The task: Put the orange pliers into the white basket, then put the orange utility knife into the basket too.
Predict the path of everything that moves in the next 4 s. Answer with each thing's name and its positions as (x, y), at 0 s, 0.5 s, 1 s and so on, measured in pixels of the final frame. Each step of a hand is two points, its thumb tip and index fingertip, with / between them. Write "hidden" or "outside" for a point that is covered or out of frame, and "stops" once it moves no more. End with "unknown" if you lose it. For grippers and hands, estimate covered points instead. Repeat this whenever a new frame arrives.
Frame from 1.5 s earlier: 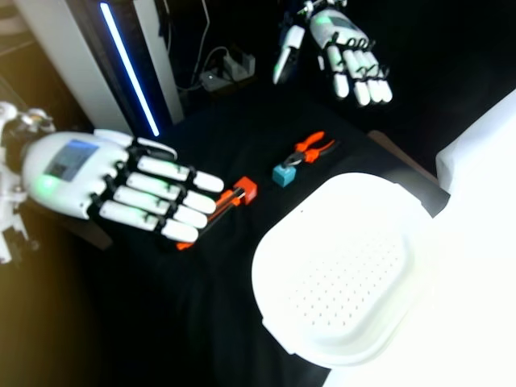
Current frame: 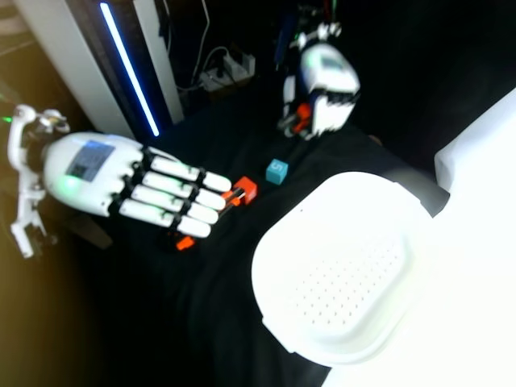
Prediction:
orange pliers: (302, 119) (346, 146) (351, 214) (354, 248) stops
orange utility knife: (206, 219) (206, 219) (206, 219) (206, 219) (206, 219) (234, 219) (262, 220) (291, 231) (320, 255)
left robot hand: (181, 164)/(230, 185) (185, 166)/(233, 187) (188, 167)/(235, 187) (196, 173)/(241, 192) (216, 192)/(256, 212) (246, 198)/(276, 215) (277, 204)/(296, 218) (290, 192)/(315, 203) (276, 150)/(329, 162)
right robot hand: (285, 127)/(307, 135) (329, 166)/(355, 169) (326, 200)/(366, 230) (319, 175)/(369, 214) (309, 106)/(335, 123) (307, 99)/(335, 116) (305, 93)/(336, 109) (304, 88)/(337, 103) (303, 85)/(338, 98)

